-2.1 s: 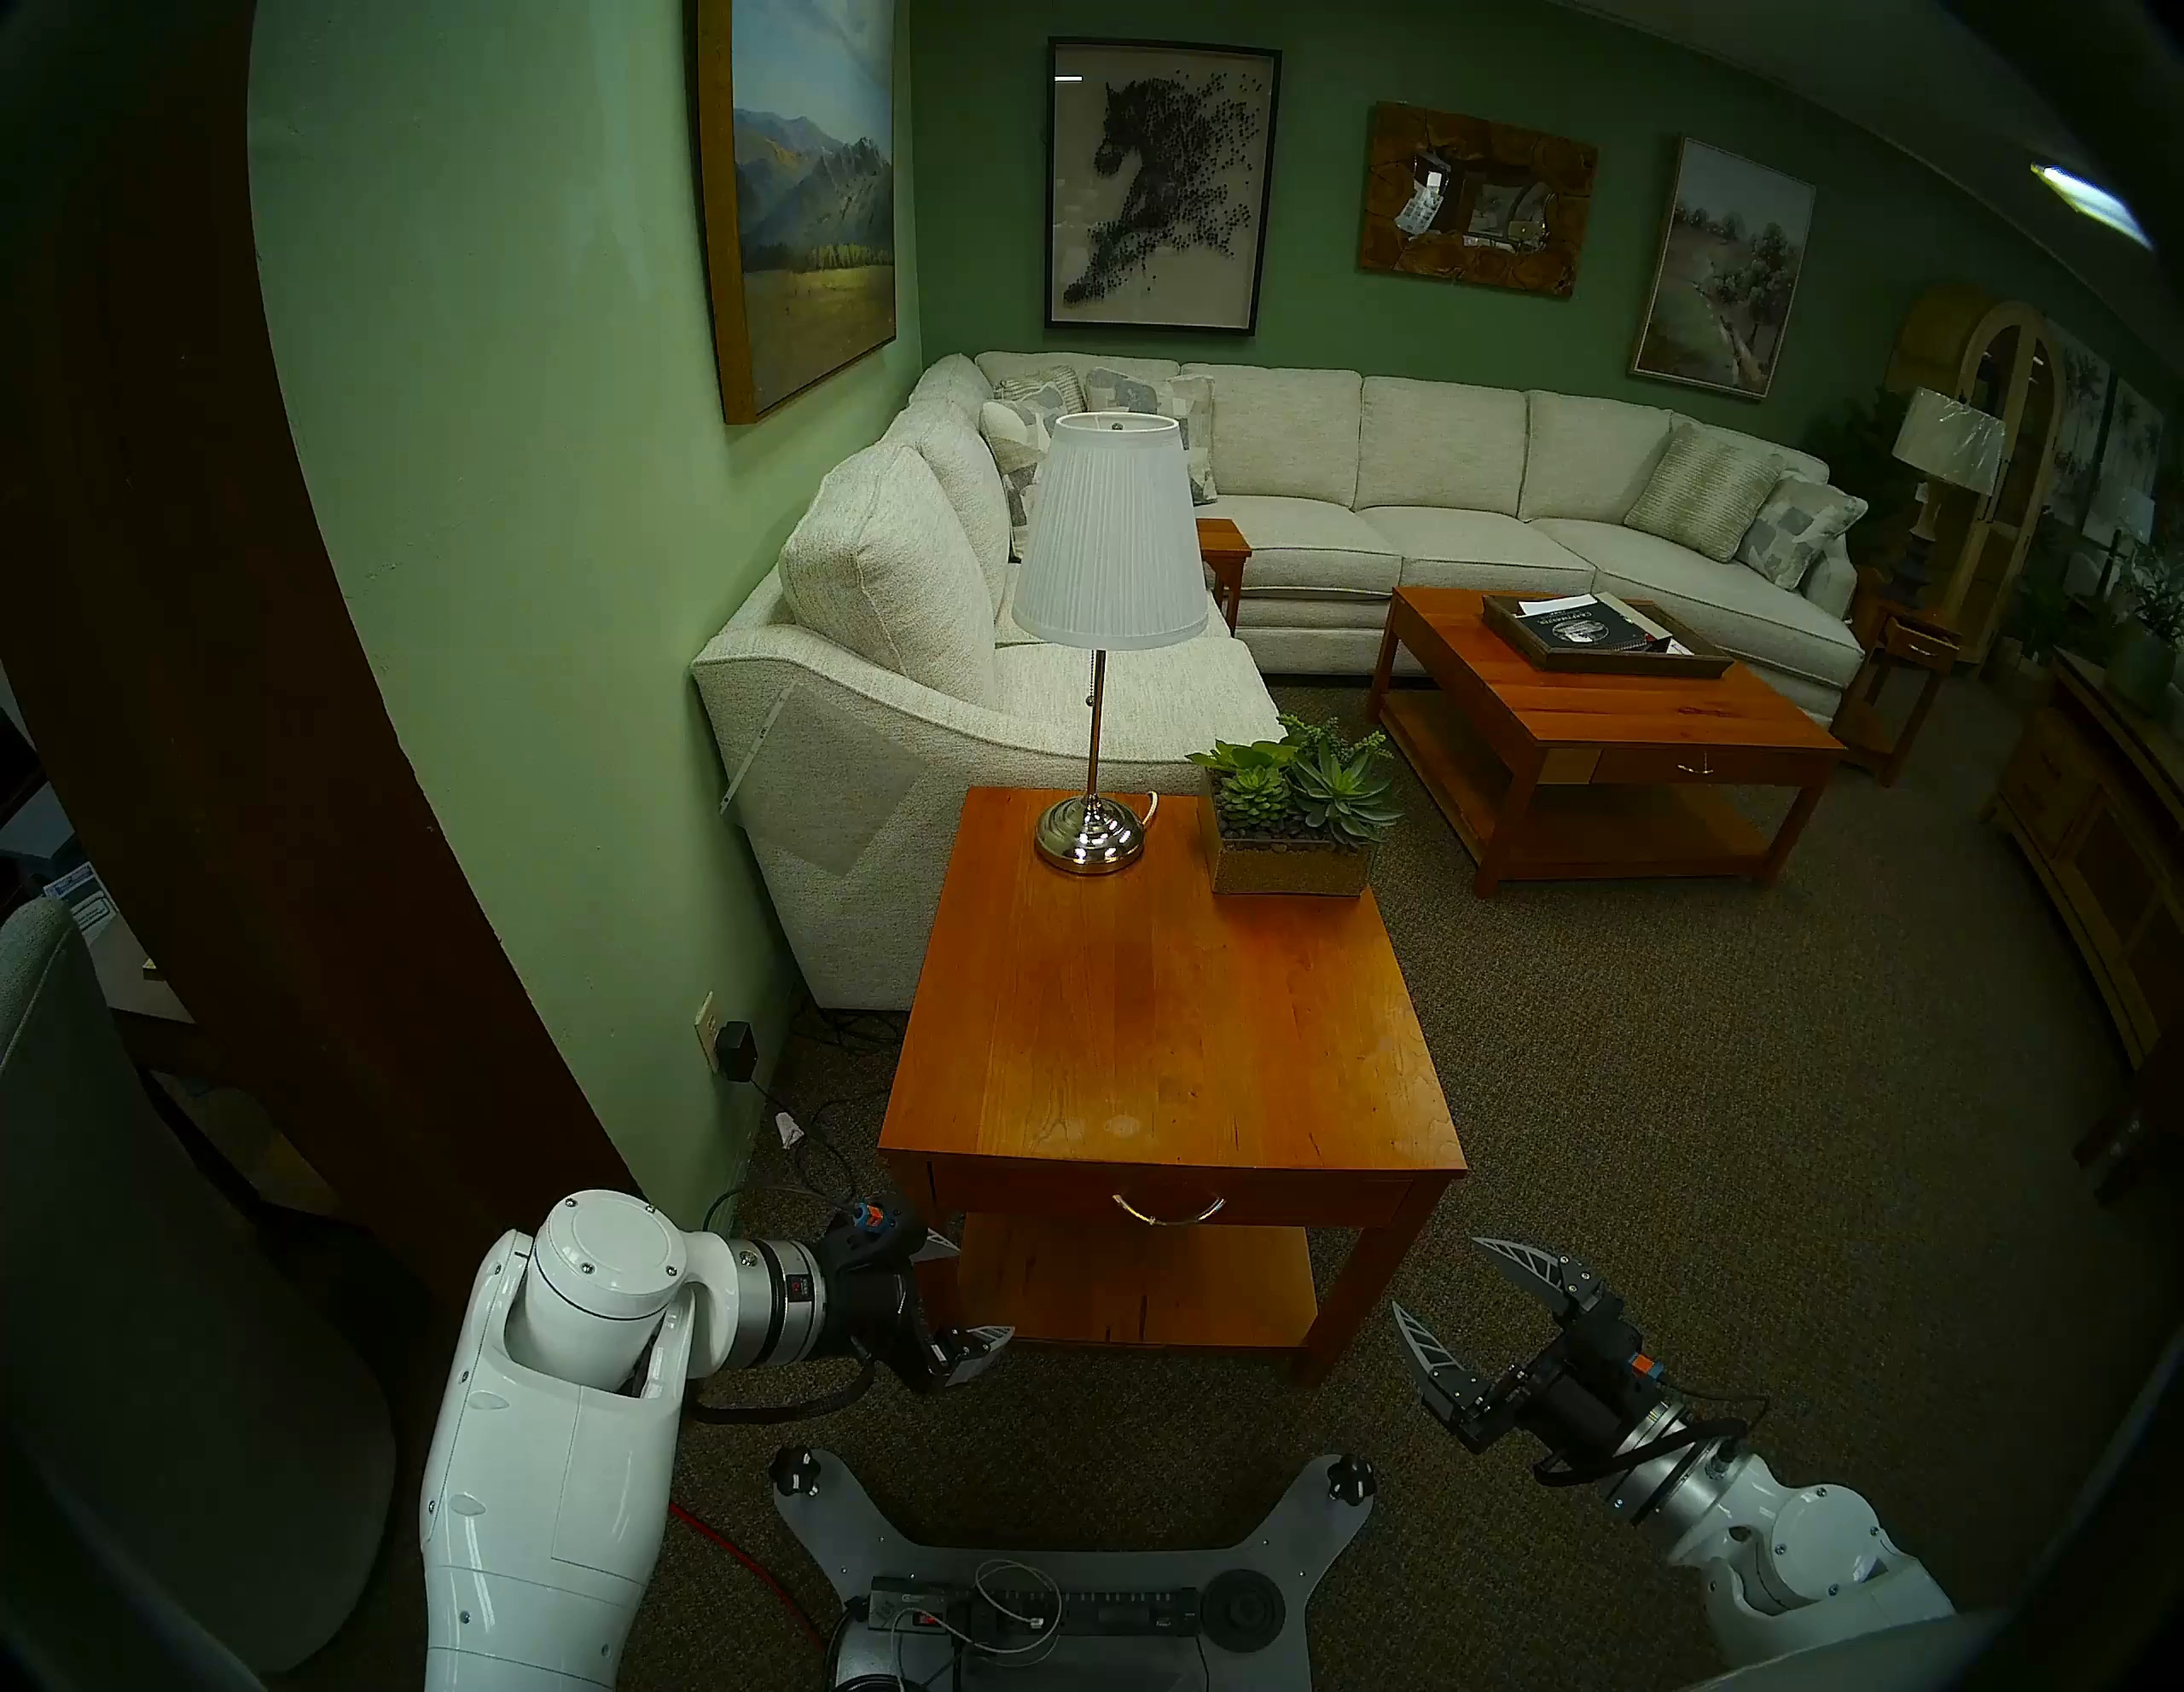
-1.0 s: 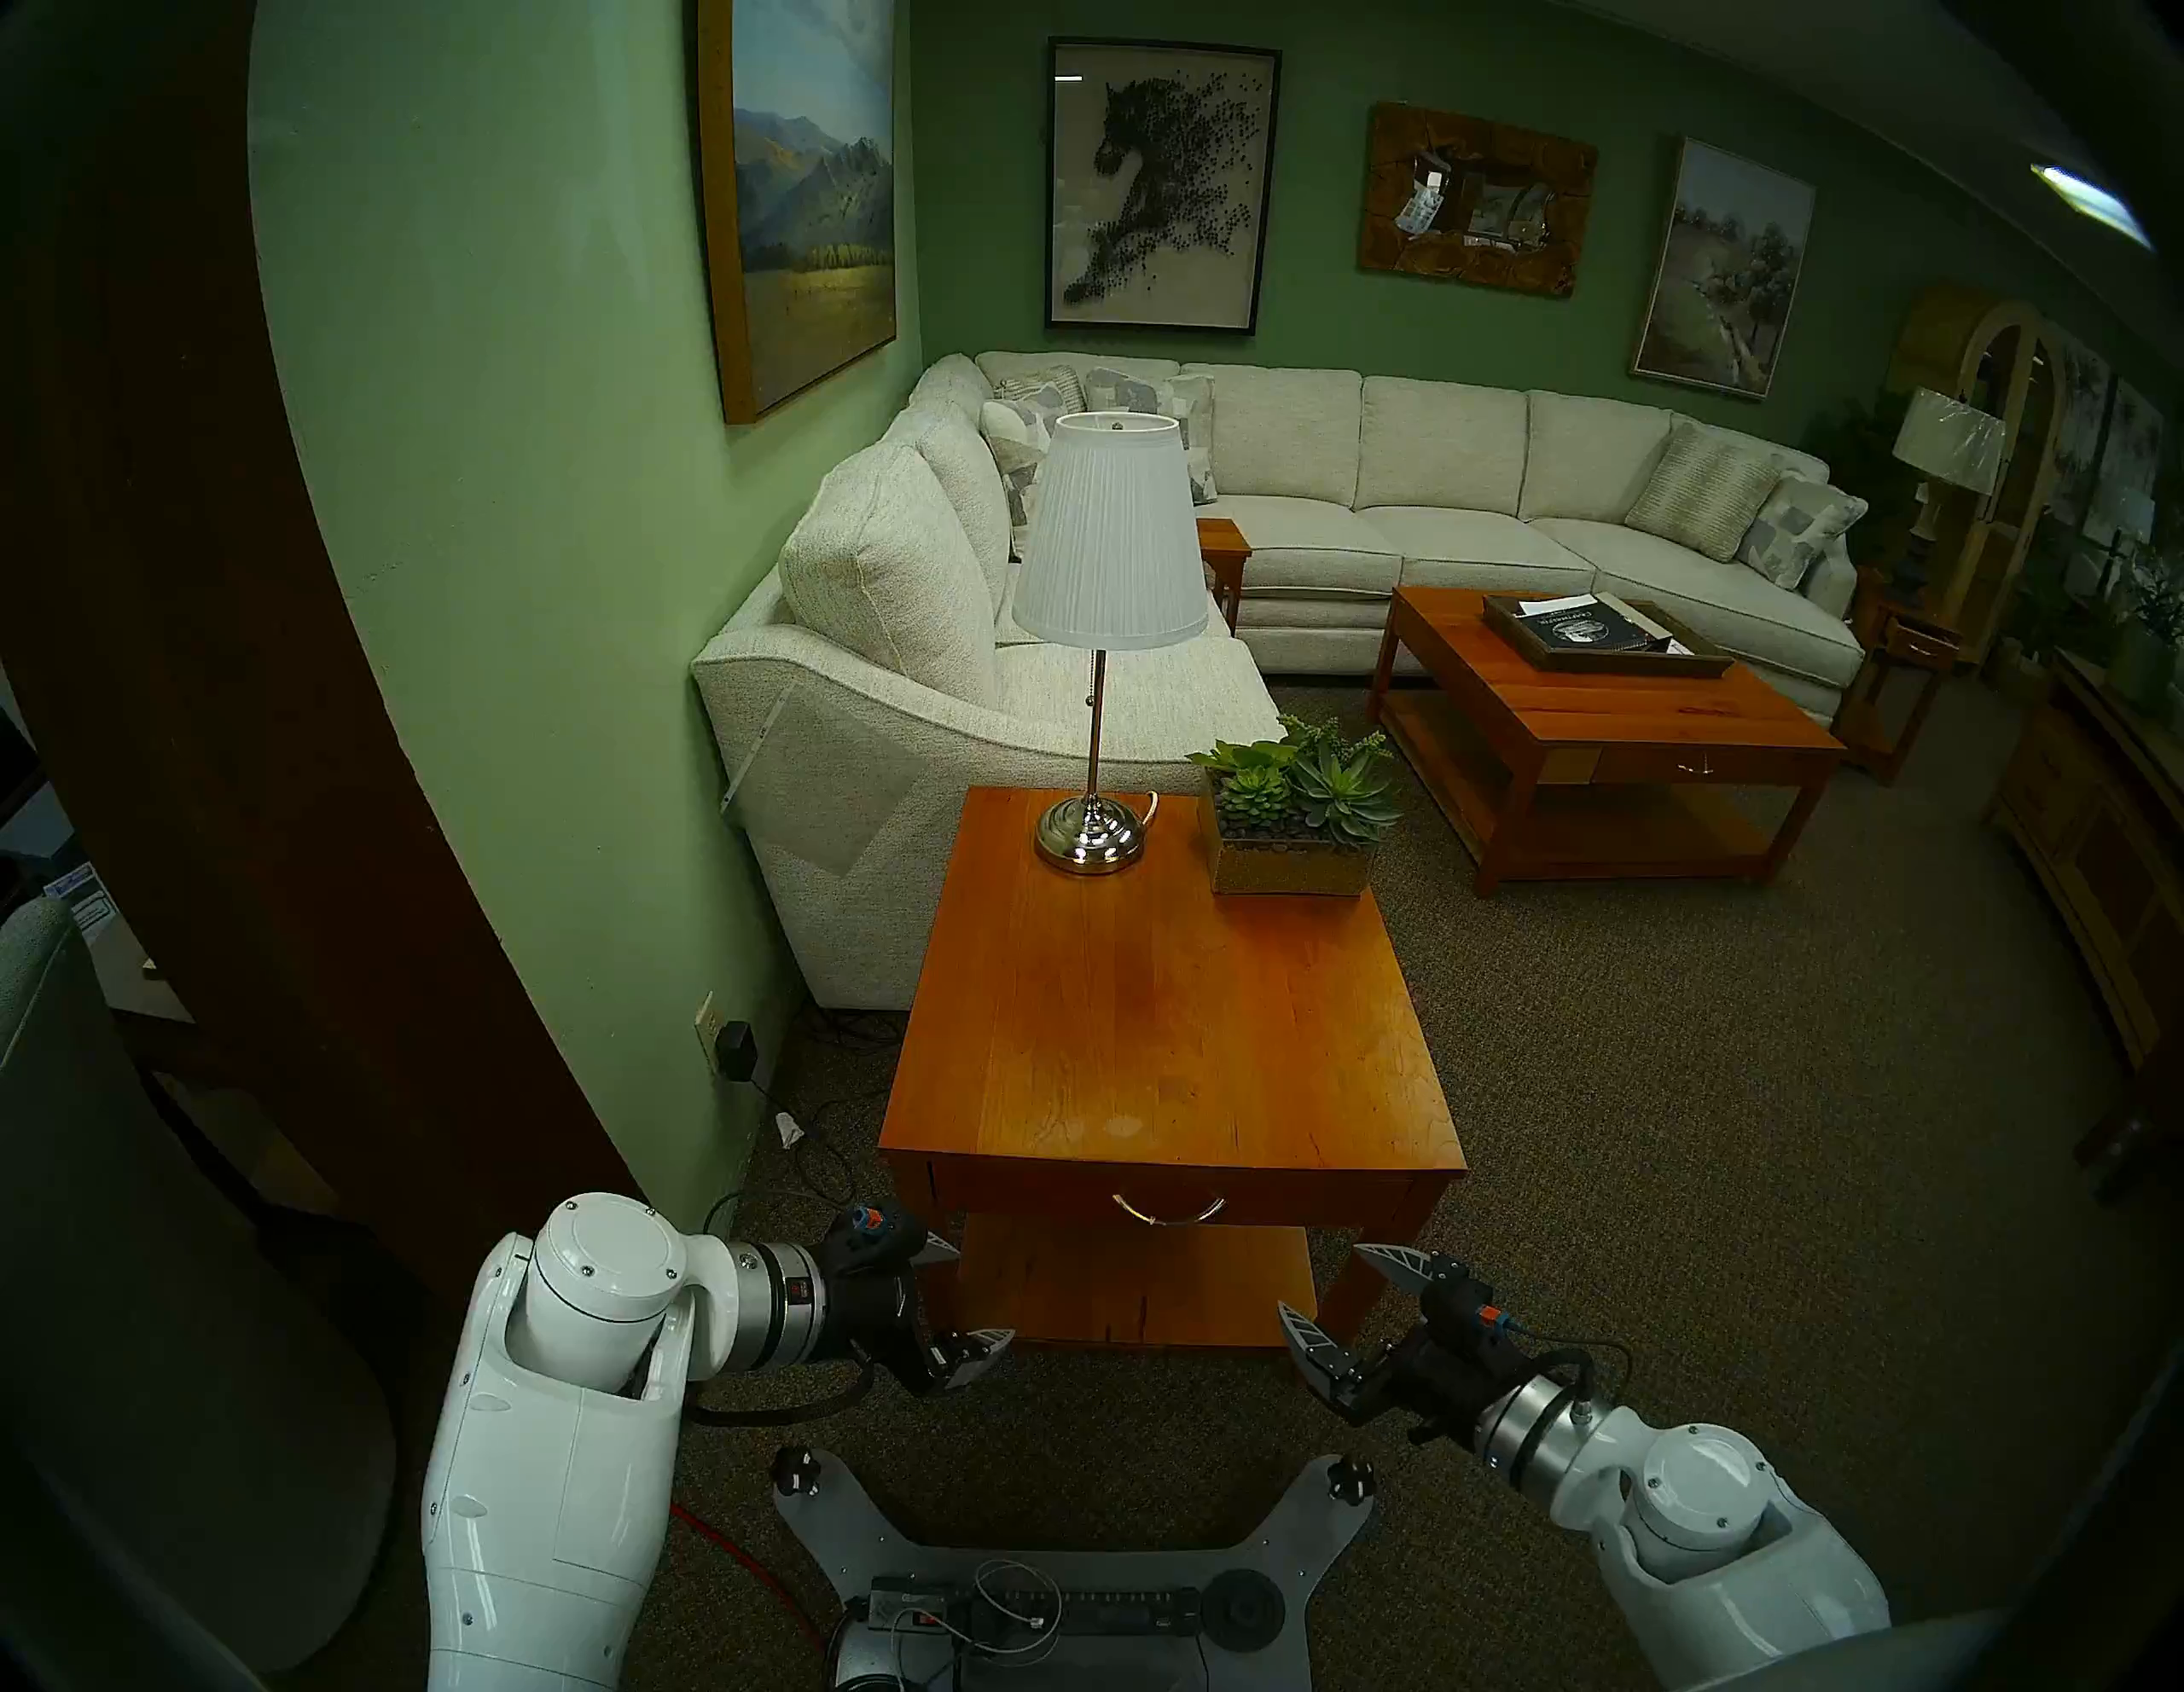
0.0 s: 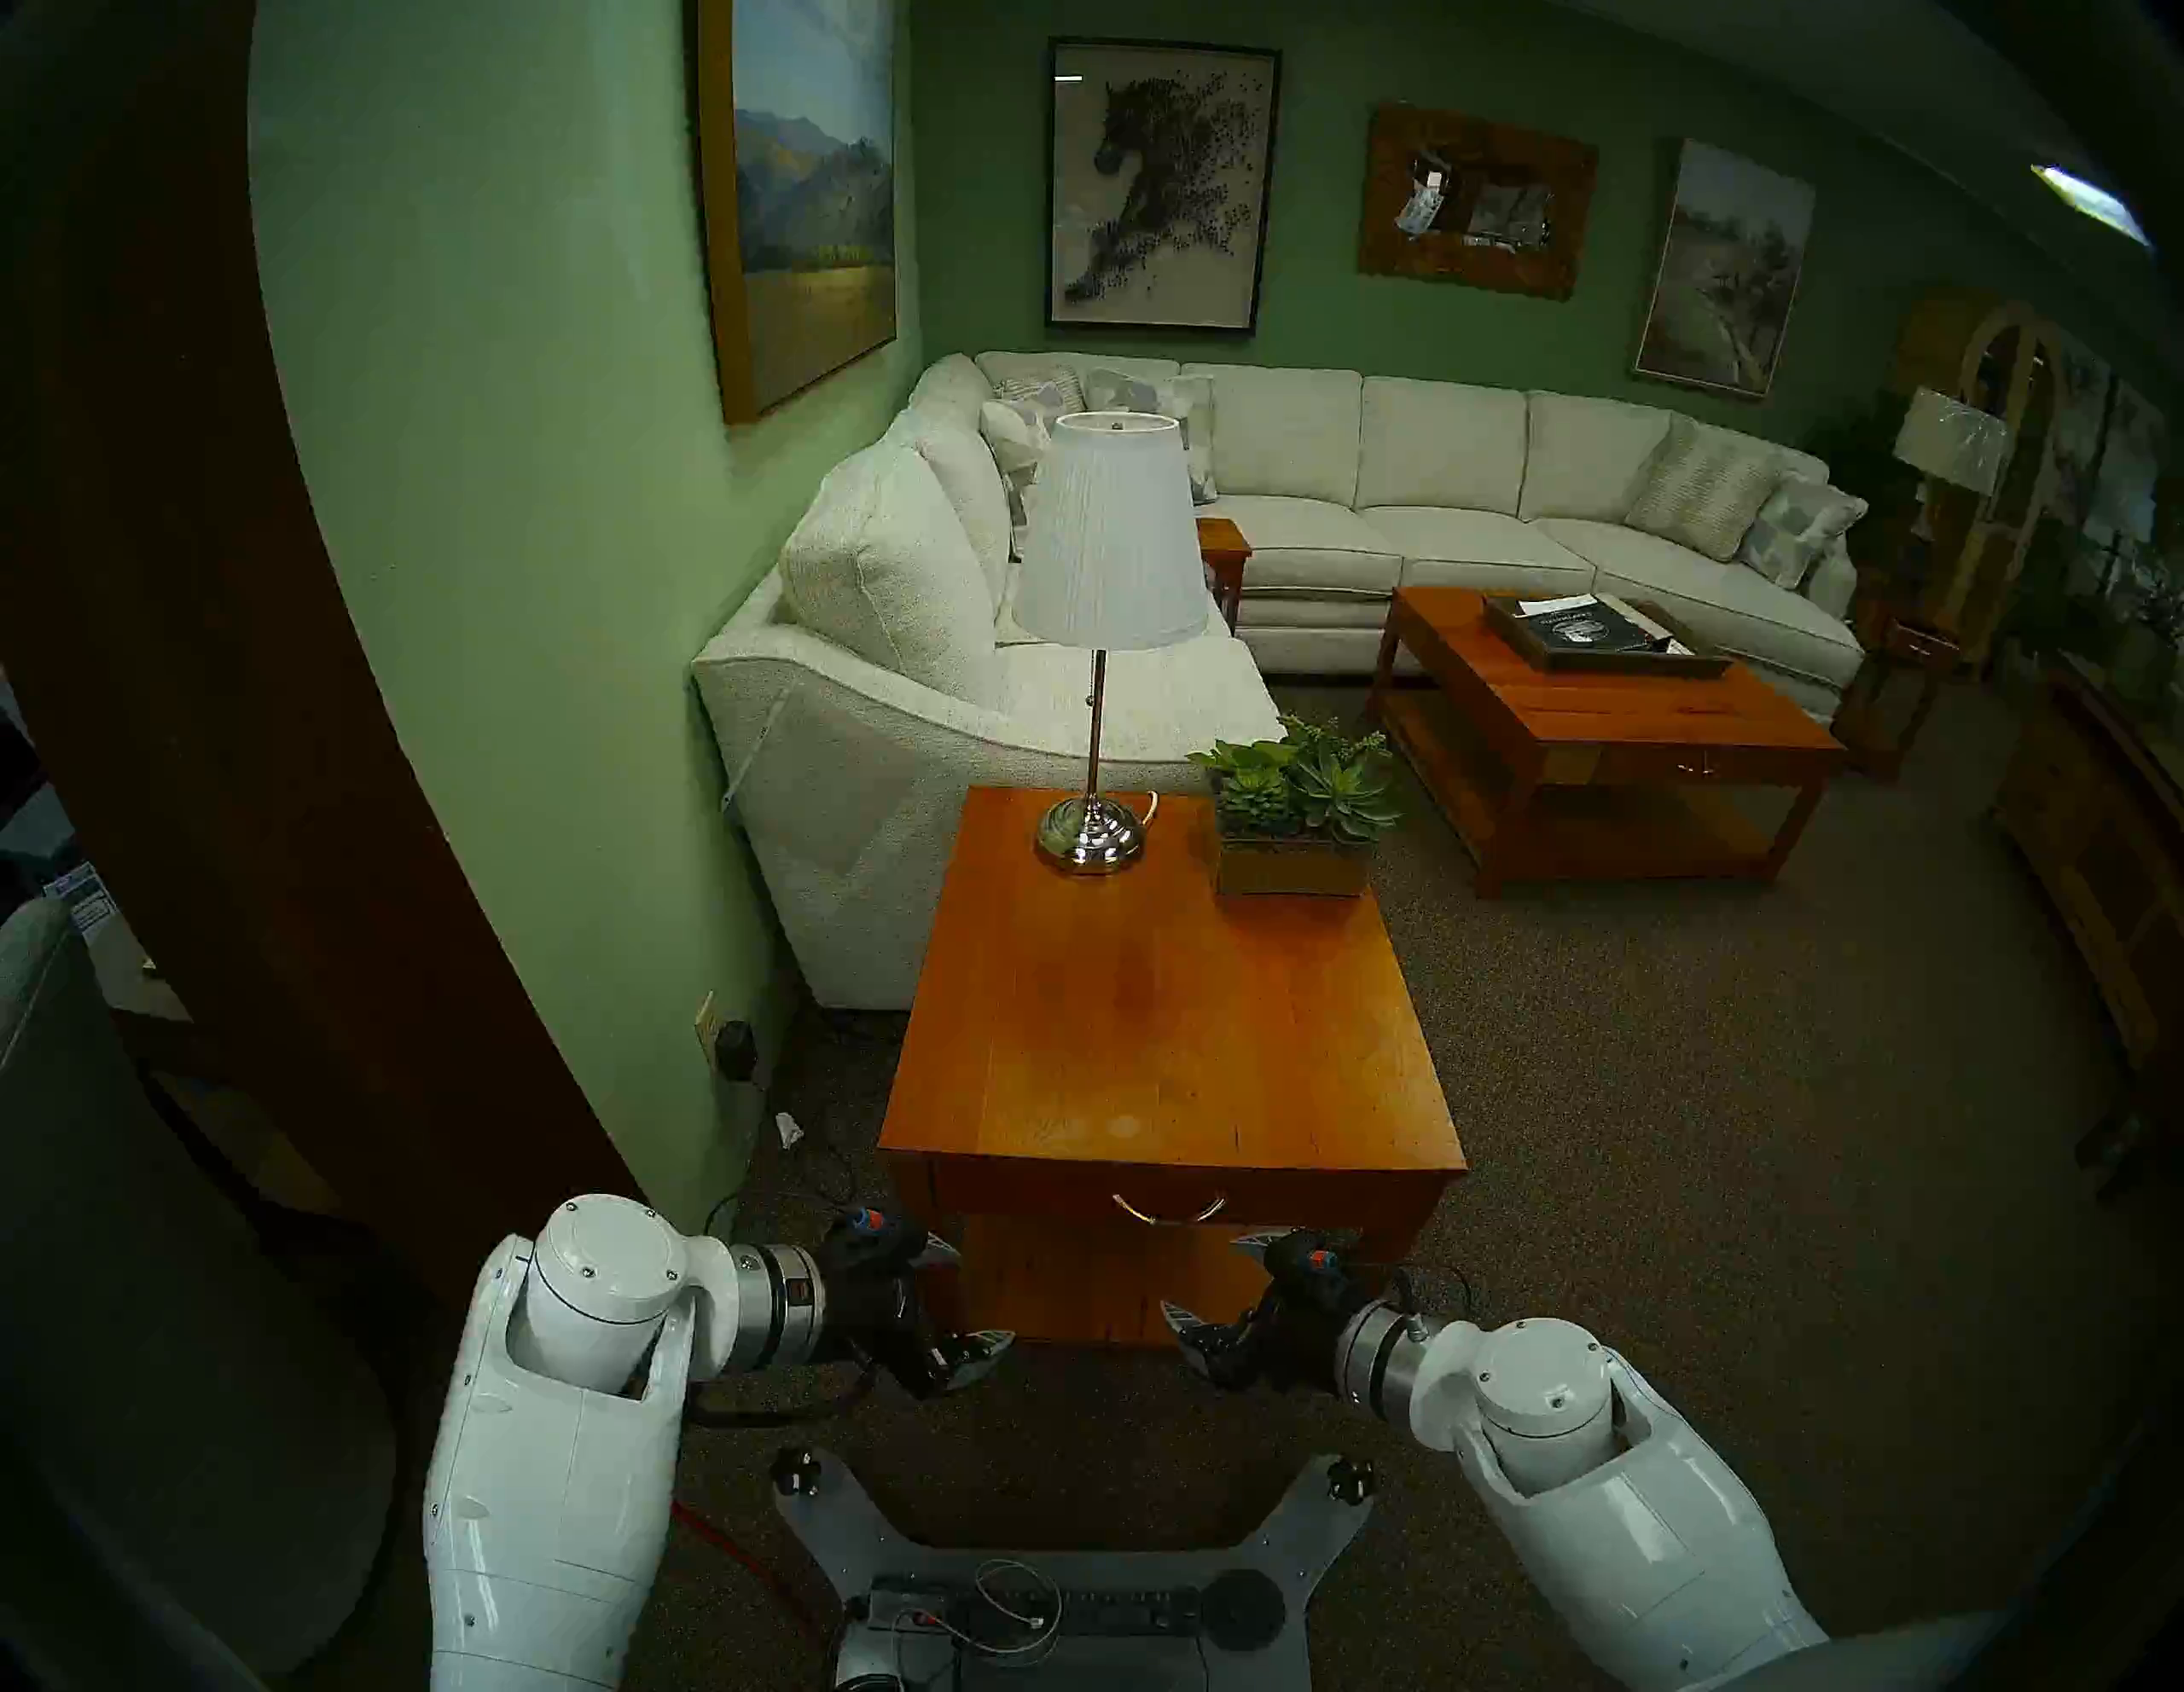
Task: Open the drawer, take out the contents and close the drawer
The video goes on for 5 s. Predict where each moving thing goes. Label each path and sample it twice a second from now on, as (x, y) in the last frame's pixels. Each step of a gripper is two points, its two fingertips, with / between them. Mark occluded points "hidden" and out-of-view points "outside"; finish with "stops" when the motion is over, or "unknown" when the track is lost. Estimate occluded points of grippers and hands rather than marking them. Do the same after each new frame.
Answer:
wooden drawer with metal handle: (1167, 1098) (1167, 1098) (1167, 1098) (1167, 1098) (1167, 1098) (1167, 1098) (1167, 1099) (1167, 1104) (1168, 1128) (1170, 1157) (1172, 1187)
robot's right gripper: (1261, 1270)/(1198, 1329) (1242, 1265)/(1179, 1313) (1227, 1242)/(1181, 1270) (1201, 1228)/(1199, 1229) (1193, 1211)/(1191, 1212) (1195, 1223)/(1193, 1224) (1192, 1221)/(1191, 1222) (1199, 1231)/(1198, 1232) (1204, 1256)/(1202, 1257) (1210, 1298)/(1208, 1299) (1216, 1335)/(1214, 1336)

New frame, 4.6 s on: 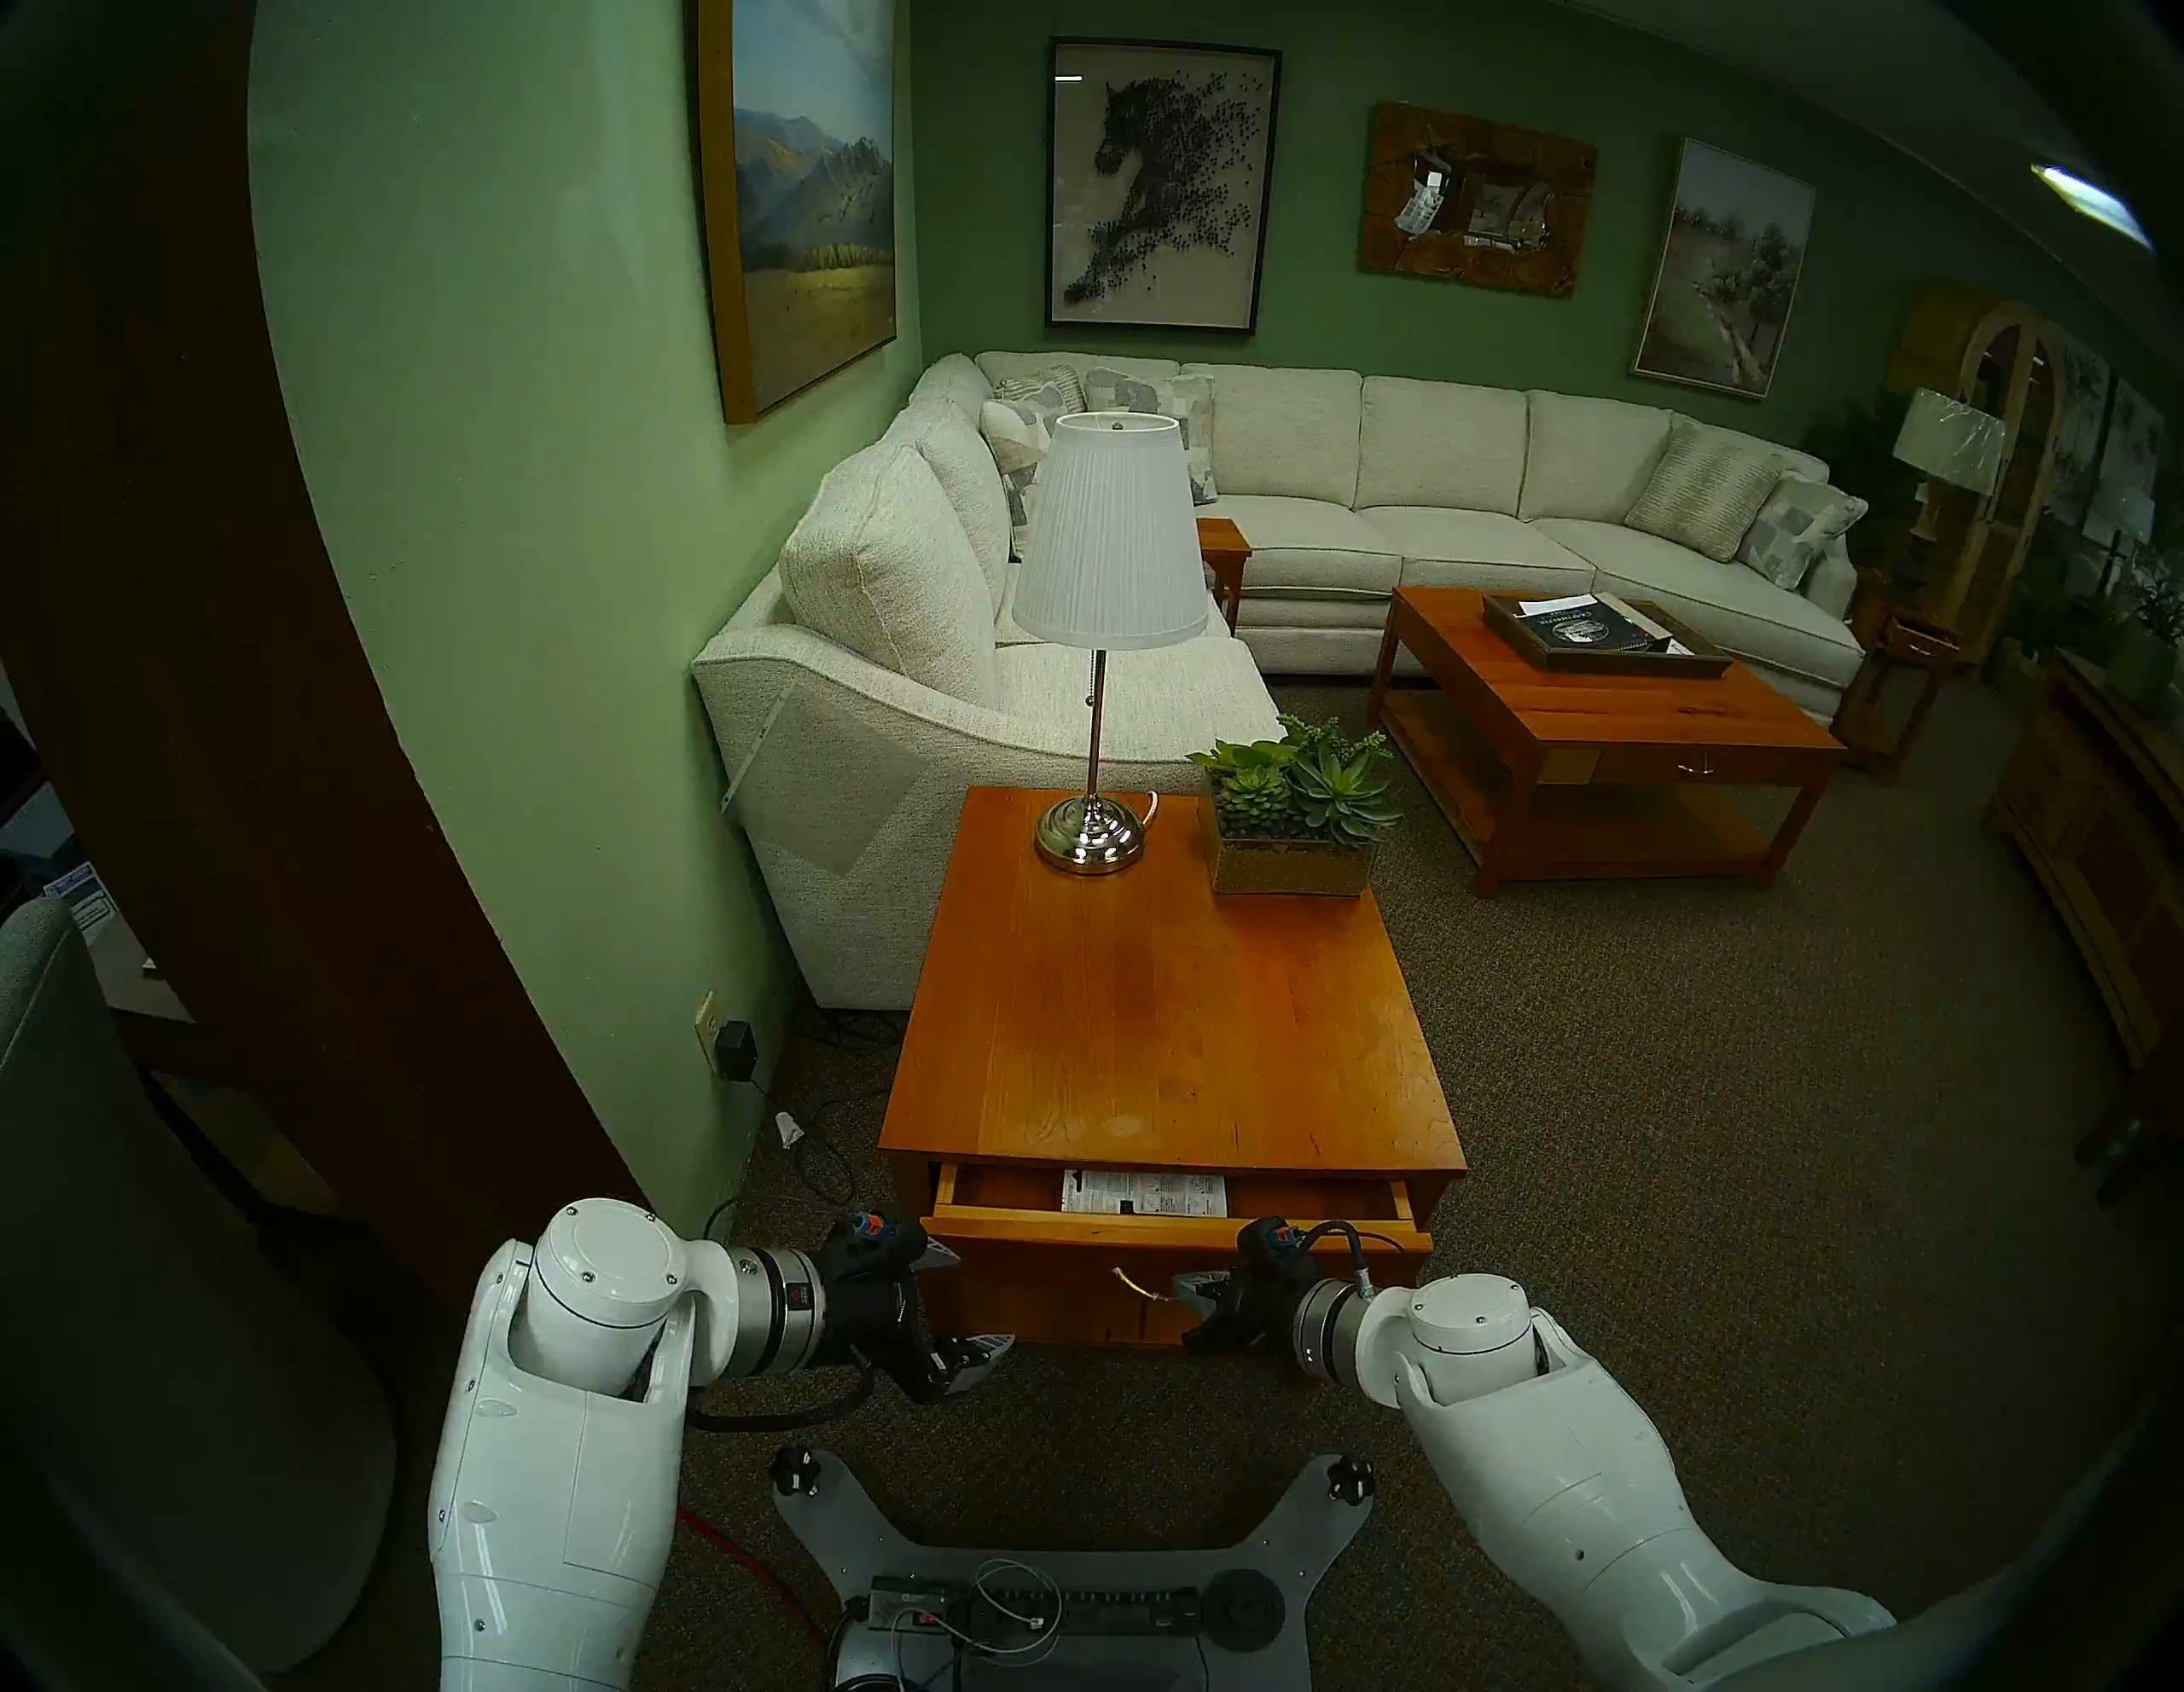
wooden drawer with metal handle: (1170, 1163) (1173, 1193) (1174, 1219) (1175, 1242) (1177, 1271) (1177, 1296) stops
white plastic blister pack: (1143, 1177) (1143, 1207) (1145, 1233) (1147, 1257) (1147, 1289) (1147, 1317) stops
robot's right gripper: (1211, 1306)/(1210, 1307) (1217, 1341)/(1215, 1342) (1219, 1370)/(1218, 1371) (1222, 1401)/(1221, 1402) (1231, 1448)/(1229, 1449) (1298, 1478)/(1296, 1479) (1347, 1426)/(1346, 1428) (1408, 1339)/(1407, 1341) (1447, 1325)/(1430, 1360) (1520, 1313)/(1457, 1404) (1532, 1338)/(1463, 1427)

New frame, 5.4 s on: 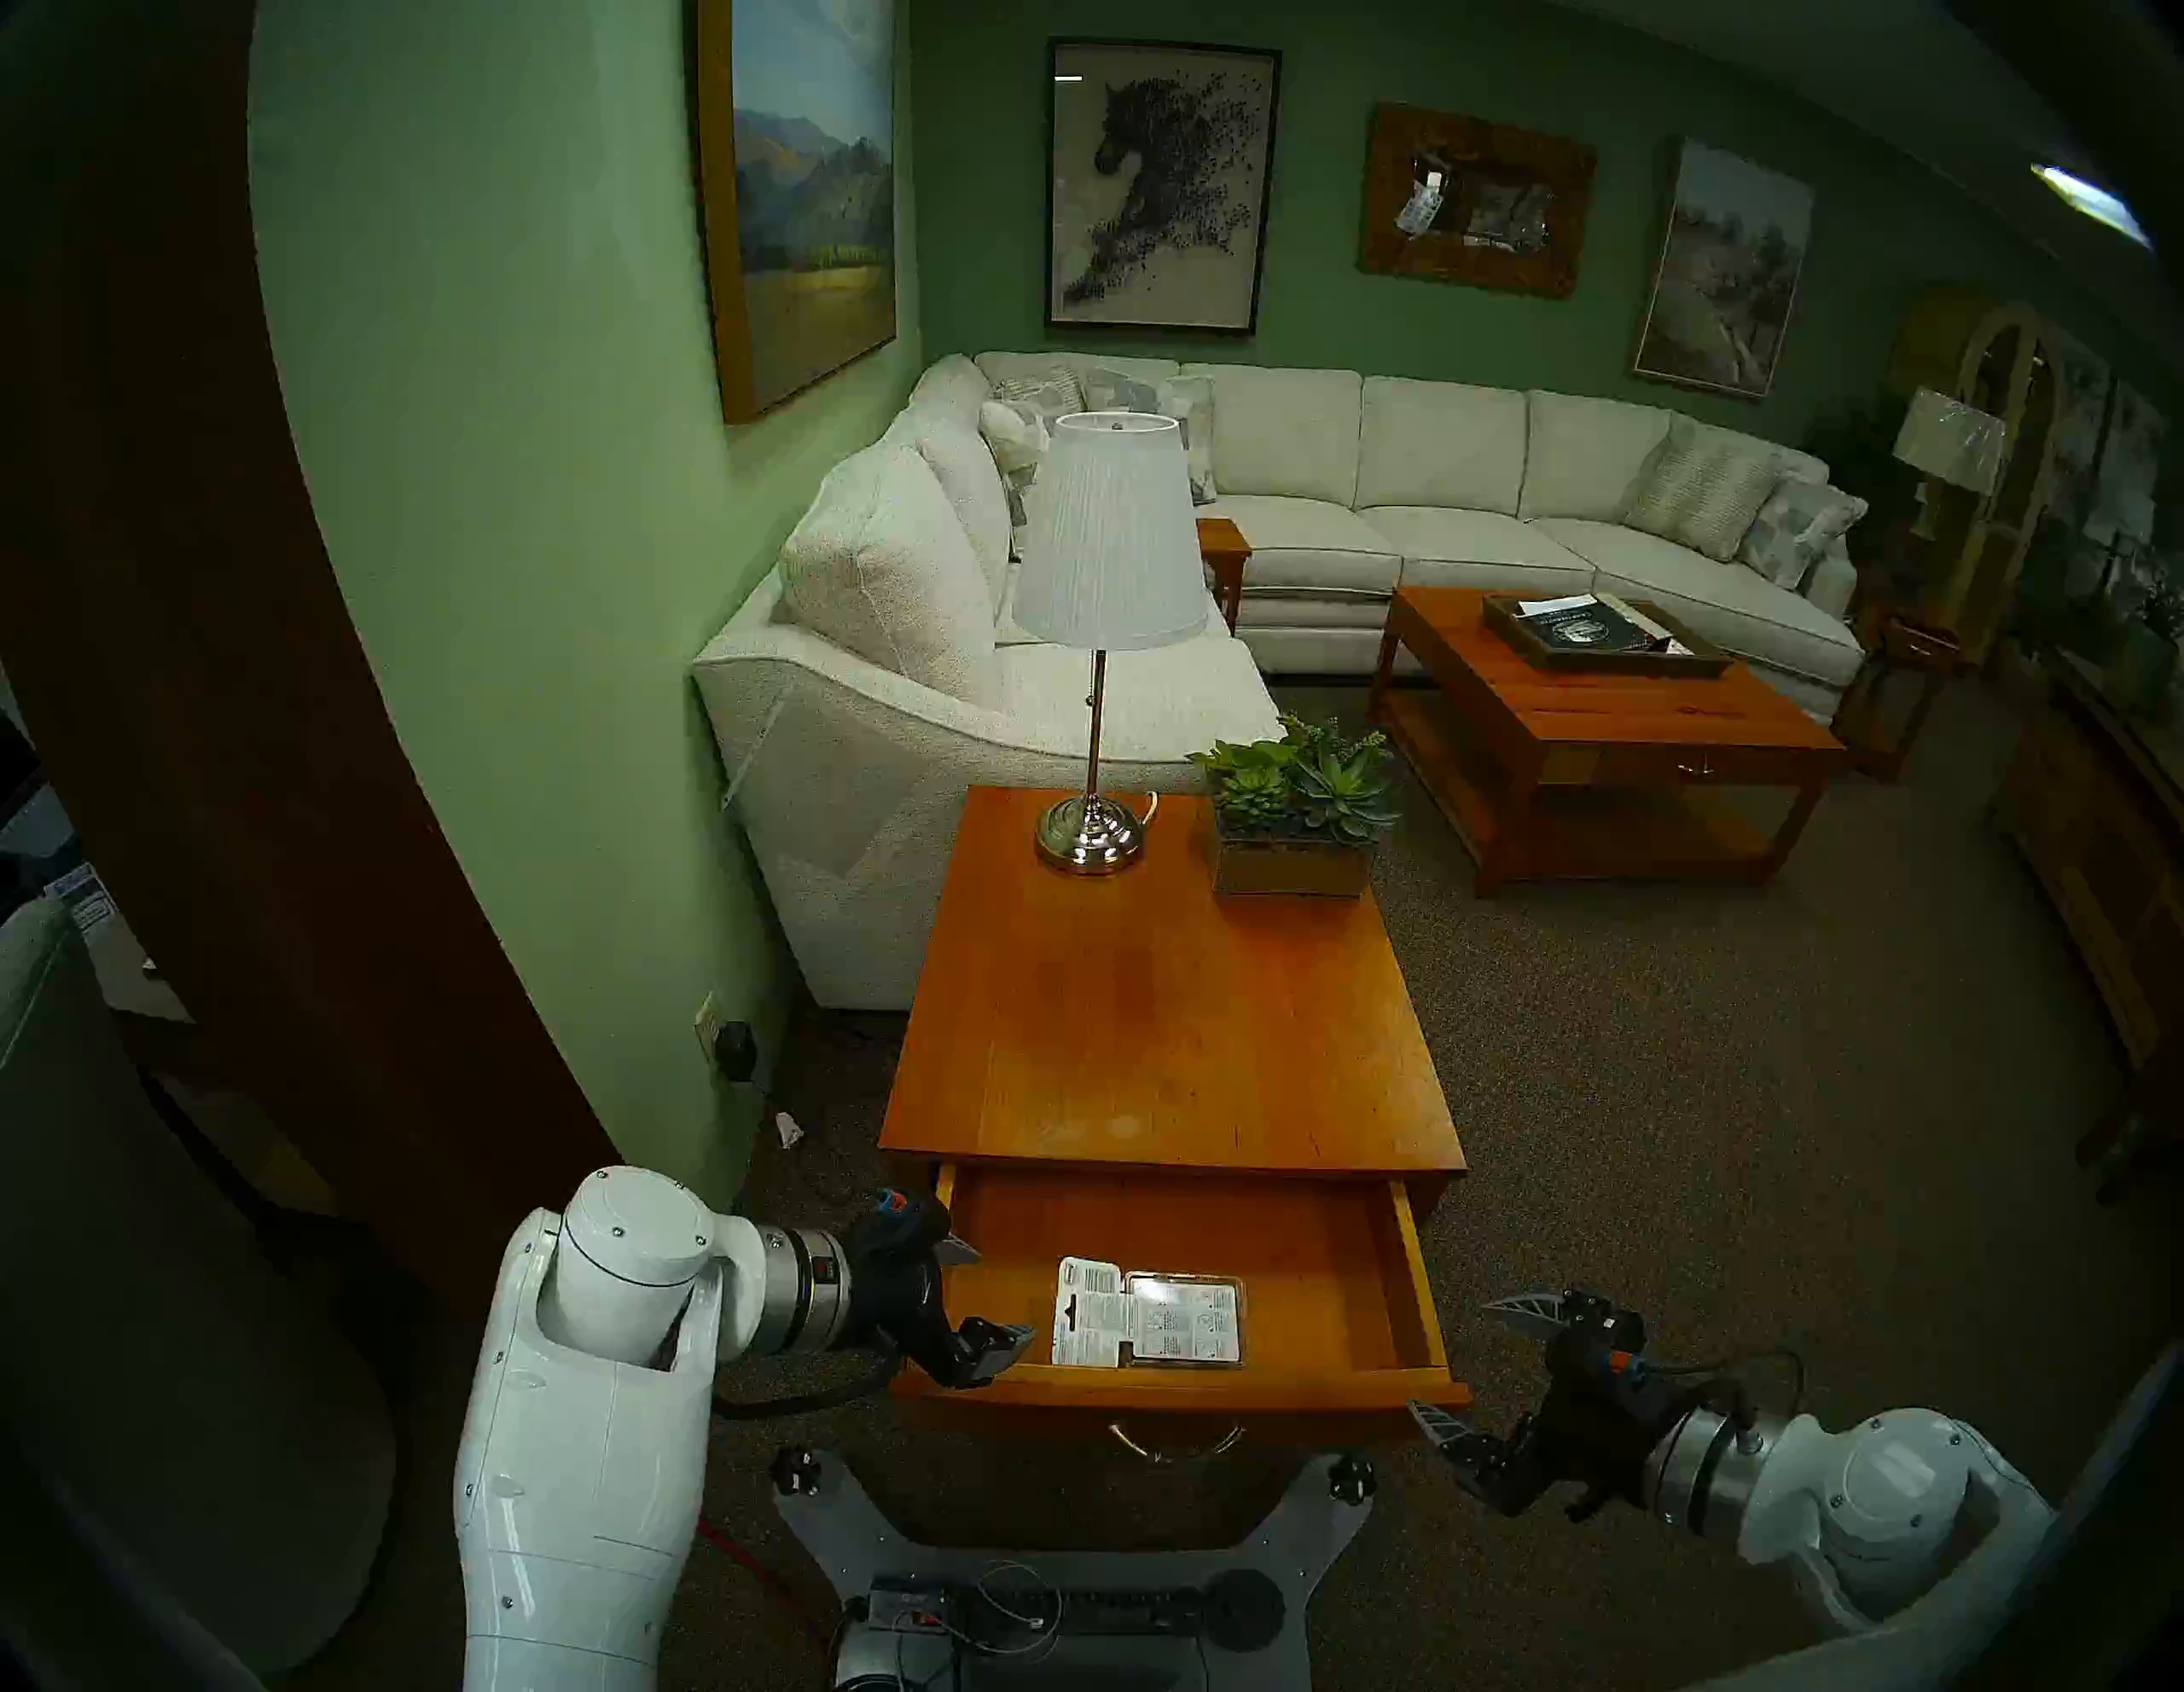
white plastic blister pack: (1147, 1317) (1147, 1317) (1147, 1317) (1147, 1317) (1150, 1318) (1163, 1320) (1173, 1298) (1186, 1244) (1192, 1179) (1184, 1098) (1187, 1098)
robot's left gripper: (951, 1247)/(1004, 1319) (979, 1252)/(1040, 1304) (1009, 1248)/(1072, 1294) (1032, 1255)/(1094, 1303) (1037, 1254)/(1099, 1303) (1073, 1269)/(1092, 1285) (1081, 1257)/(1083, 1260) (1119, 1207)/(1121, 1209) (1111, 1098)/(1114, 1100) (1107, 1043)/(1110, 1044) (1094, 1047)/(1097, 1047)

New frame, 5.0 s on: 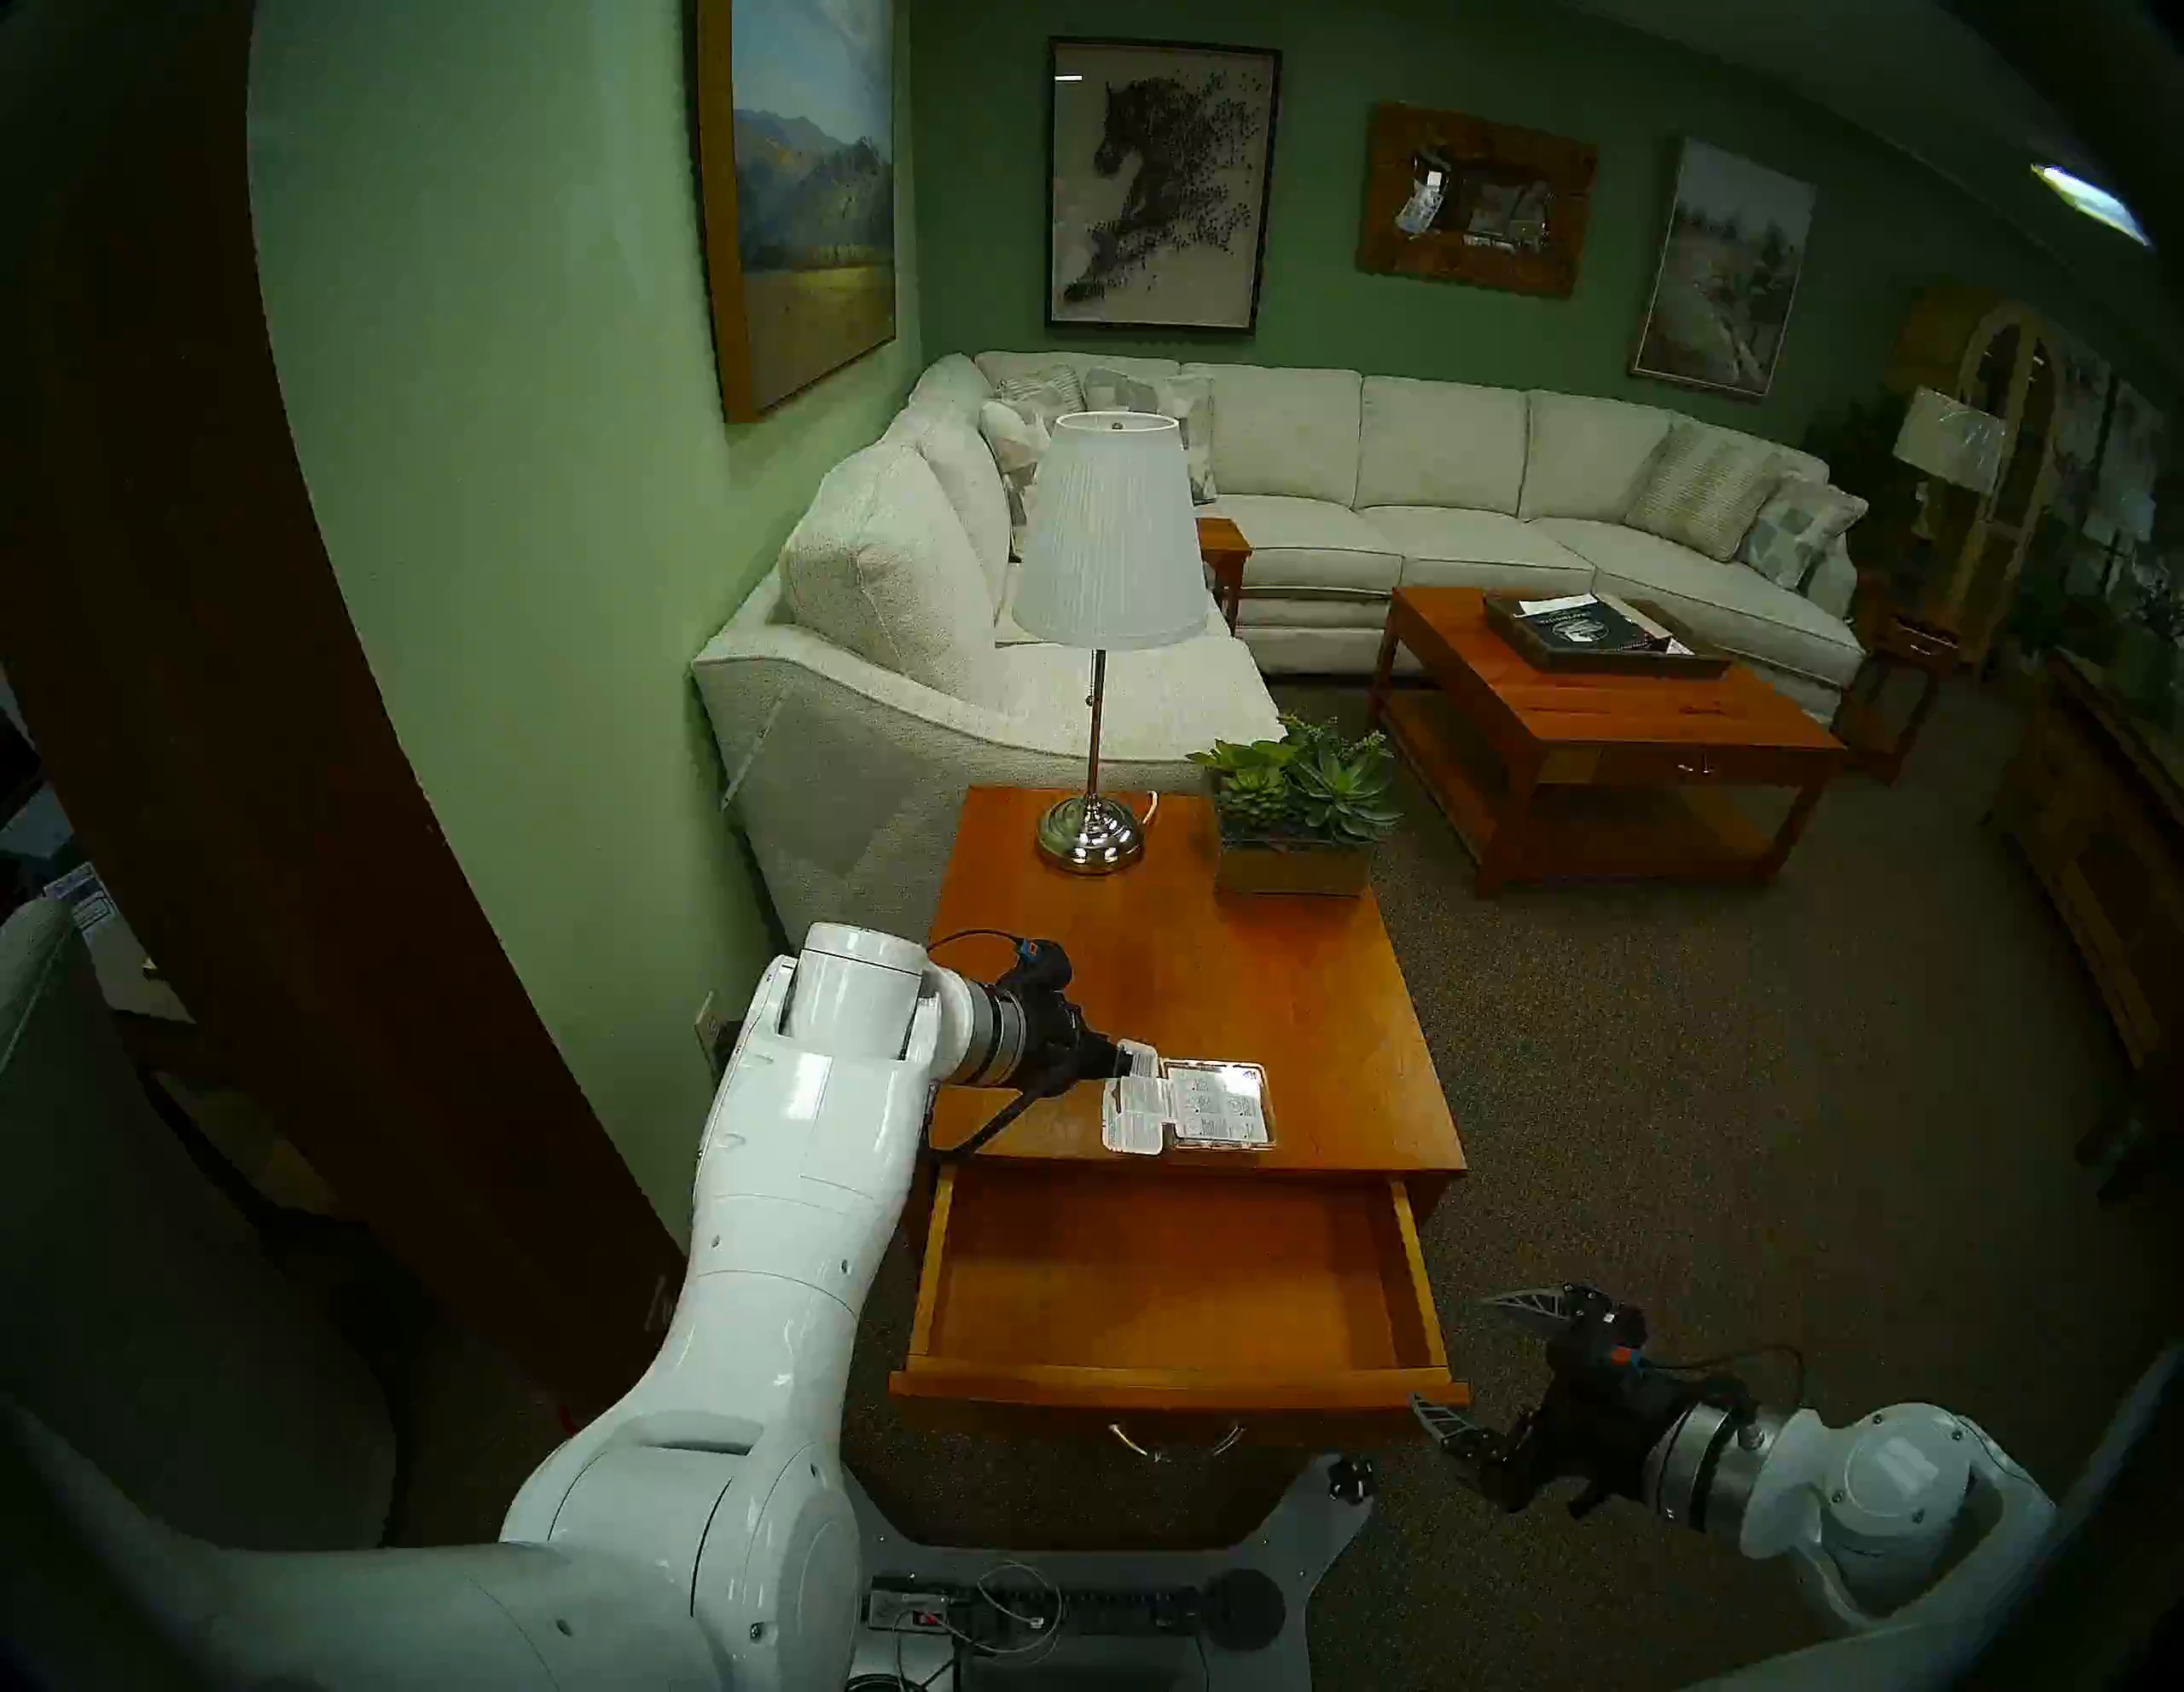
robot's left gripper: (1094, 1047)/(1097, 1047) (1048, 1018)/(1118, 1031) (1058, 981)/(1123, 1010) (1060, 1038)/(1114, 1087) (977, 1114)/(1020, 1176) (909, 1231)/(929, 1316) (927, 1359)/(923, 1473) (922, 1434)/(921, 1558) (960, 1457)/(971, 1575) (987, 1472)/(988, 1476) (1014, 1395)/(1015, 1399)

